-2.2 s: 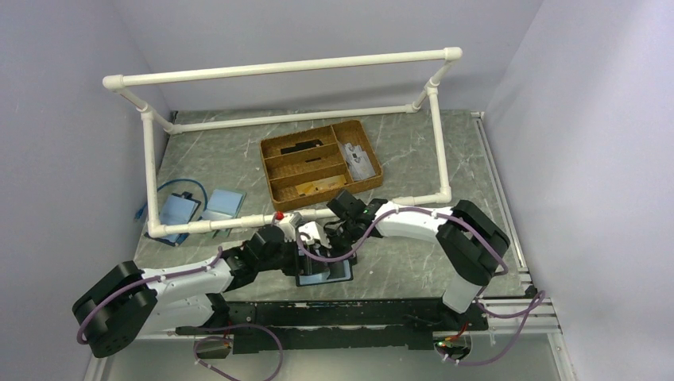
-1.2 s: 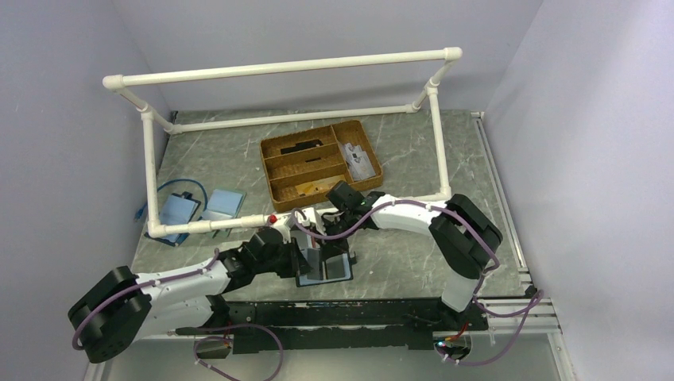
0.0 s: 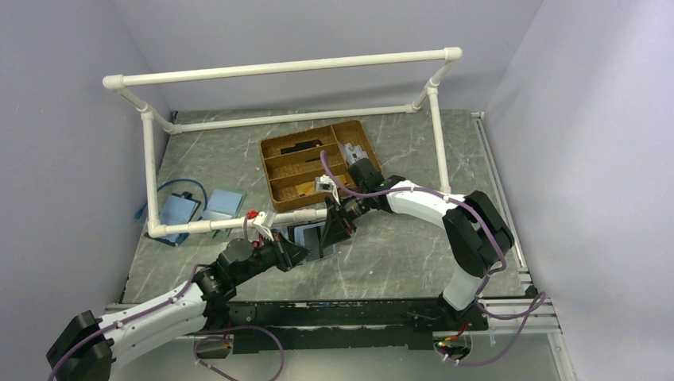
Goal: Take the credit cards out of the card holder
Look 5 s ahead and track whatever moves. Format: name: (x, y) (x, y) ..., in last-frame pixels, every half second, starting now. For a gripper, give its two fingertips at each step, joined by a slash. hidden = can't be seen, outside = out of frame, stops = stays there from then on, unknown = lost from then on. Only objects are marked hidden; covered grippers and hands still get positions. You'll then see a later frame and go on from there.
black card holder with blue sleeves: (310, 243) (310, 242) (310, 242) (311, 242) (312, 243) (310, 247) (305, 251) (299, 263) (300, 269) stops
black credit card: (312, 242) (312, 241) (312, 241) (313, 243) (314, 245) (317, 246) (319, 246) (323, 245) (330, 240) (336, 218) (333, 176)
robot's left gripper: (312, 249)/(312, 249) (312, 248)/(312, 248) (314, 248)/(314, 248) (312, 247)/(313, 248) (309, 245)/(312, 247) (308, 248)/(308, 248) (306, 250)/(306, 250) (301, 256)/(301, 256) (293, 269)/(293, 269) (288, 268)/(289, 268) (286, 265)/(287, 265)
robot's right gripper: (322, 246)/(321, 241) (323, 243)/(322, 238) (323, 243)/(321, 238) (322, 242)/(322, 242) (322, 243)/(322, 243) (325, 245)/(325, 245) (327, 245)/(327, 245) (331, 242)/(331, 242) (339, 237)/(339, 237) (344, 222)/(344, 222) (339, 165)/(339, 165)

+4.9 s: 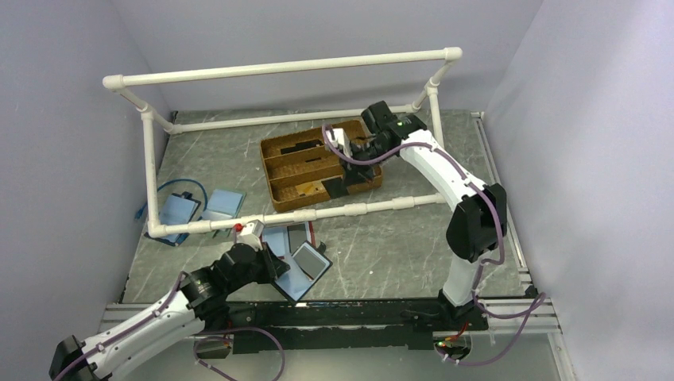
black card holder with blue sleeves: (301, 270) (301, 270) (301, 270) (301, 270) (301, 270) (301, 270) (301, 271) (301, 271) (301, 273) (326, 260) (339, 261)
black credit card: (335, 187) (328, 150) (321, 138) (315, 139) hidden (312, 144) stops
robot's left gripper: (286, 266)/(288, 266) (285, 266)/(287, 265) (285, 267)/(287, 266) (284, 267)/(286, 267) (284, 266)/(287, 266) (288, 266)/(289, 266) (295, 265)/(295, 265) (301, 264)/(301, 264) (302, 261)/(302, 261) (297, 263)/(301, 263) (295, 261)/(307, 260)
robot's right gripper: (342, 186)/(342, 186) (338, 152)/(338, 152) (329, 136)/(329, 136) (319, 135)/(319, 135) (315, 141)/(317, 135) (312, 155)/(315, 142) (341, 234)/(339, 221) (326, 252)/(325, 237) (323, 248)/(323, 248) (339, 232)/(339, 232) (366, 244)/(366, 244)

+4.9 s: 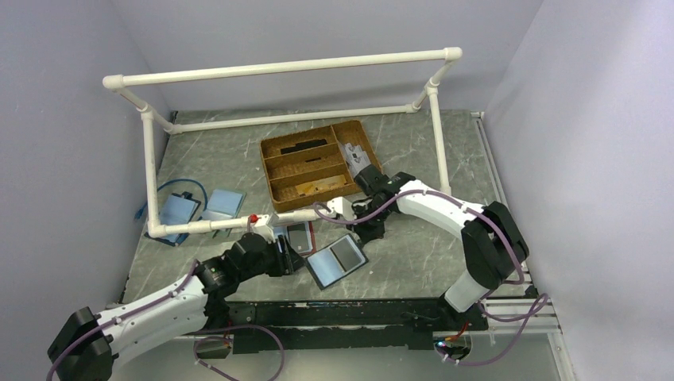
black card holder with blue sleeves: (337, 261) (354, 259) stops
robot's left gripper: (295, 262)/(306, 261) (294, 252)/(310, 250) (283, 237)/(306, 239) (263, 205)/(292, 208) (247, 183)/(273, 180) stops
robot's right gripper: (363, 241)/(363, 241) (382, 236)/(382, 234) (400, 215)/(404, 207) (425, 174)/(447, 157) (432, 171)/(451, 164) (440, 168)/(457, 163) (441, 164)/(458, 161) (442, 161)/(457, 160) stops

